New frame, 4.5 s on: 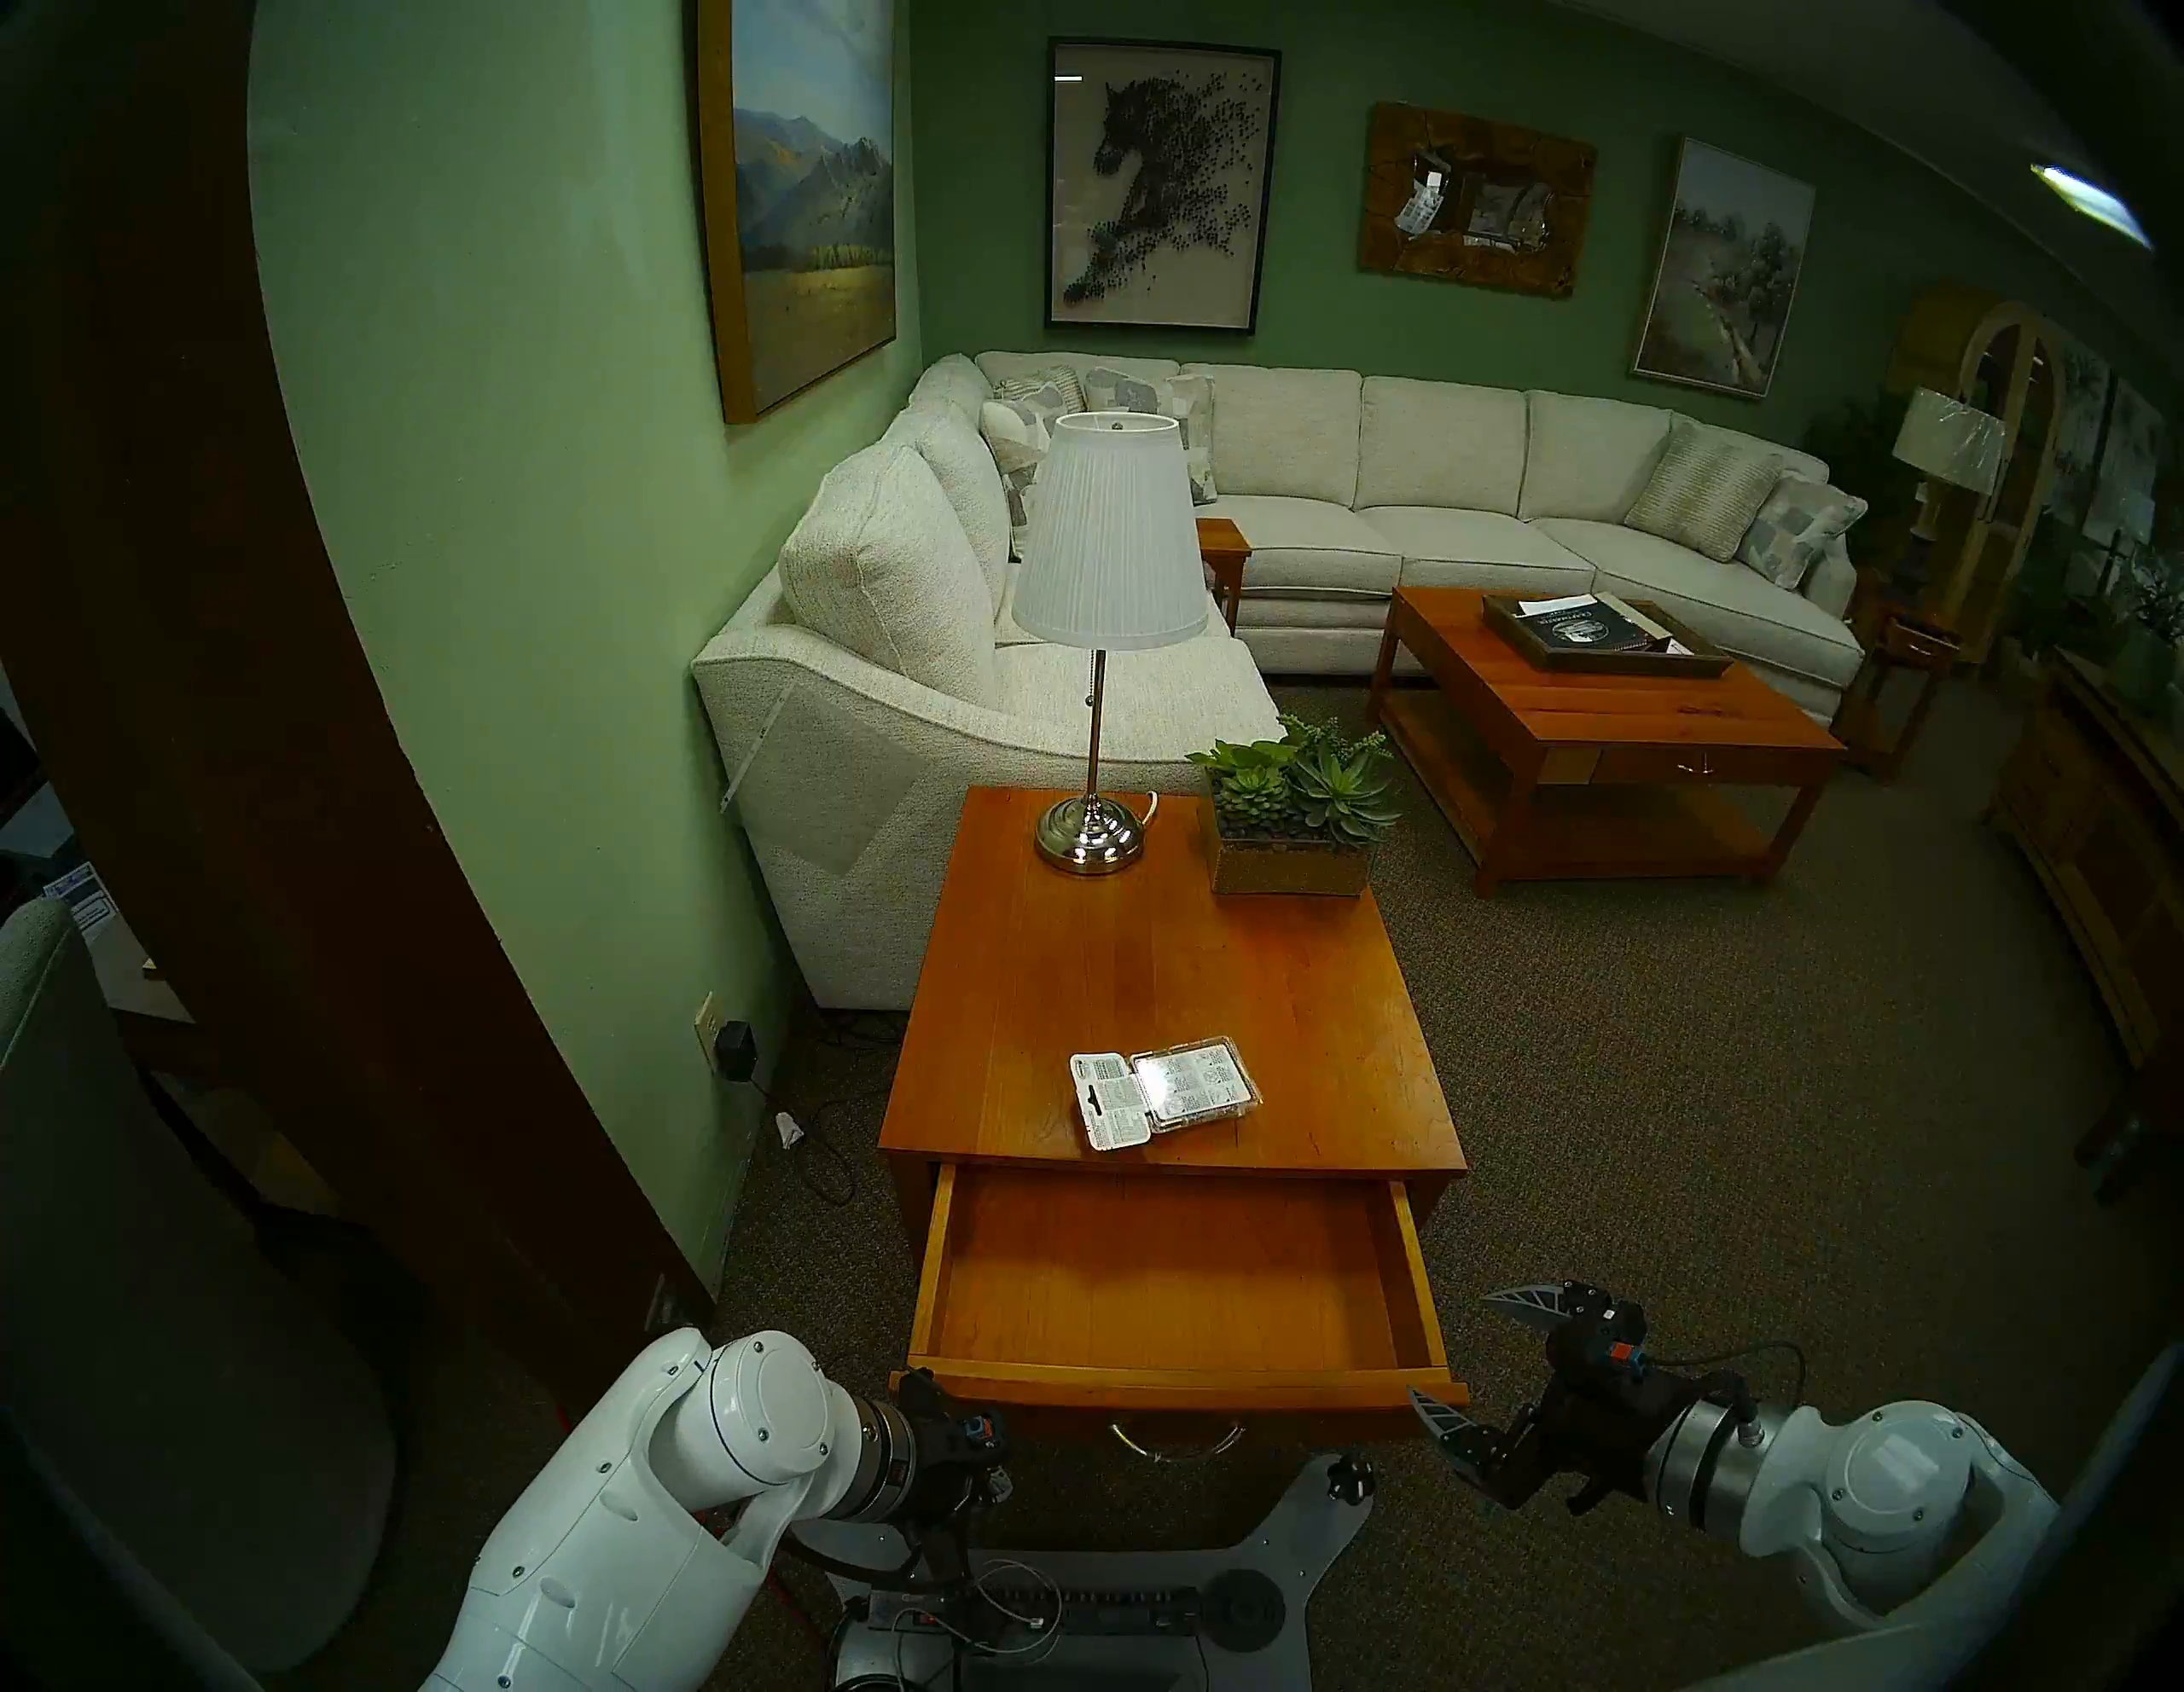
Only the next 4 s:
wooden drawer with metal handle: (1177, 1296) (1177, 1266) (1176, 1226) (1173, 1170) (1169, 1121) (1167, 1098) stops
robot's left gripper: (987, 1472)/(988, 1476) (1014, 1395)/(1015, 1399) (1019, 1333)/(1020, 1336) (1010, 1264)/(1011, 1267) (1016, 1209)/(1018, 1212) (1021, 1188)/(1023, 1191) (1062, 1210)/(1063, 1213) (1037, 1243)/(1038, 1246) (1002, 1180)/(1042, 1270)

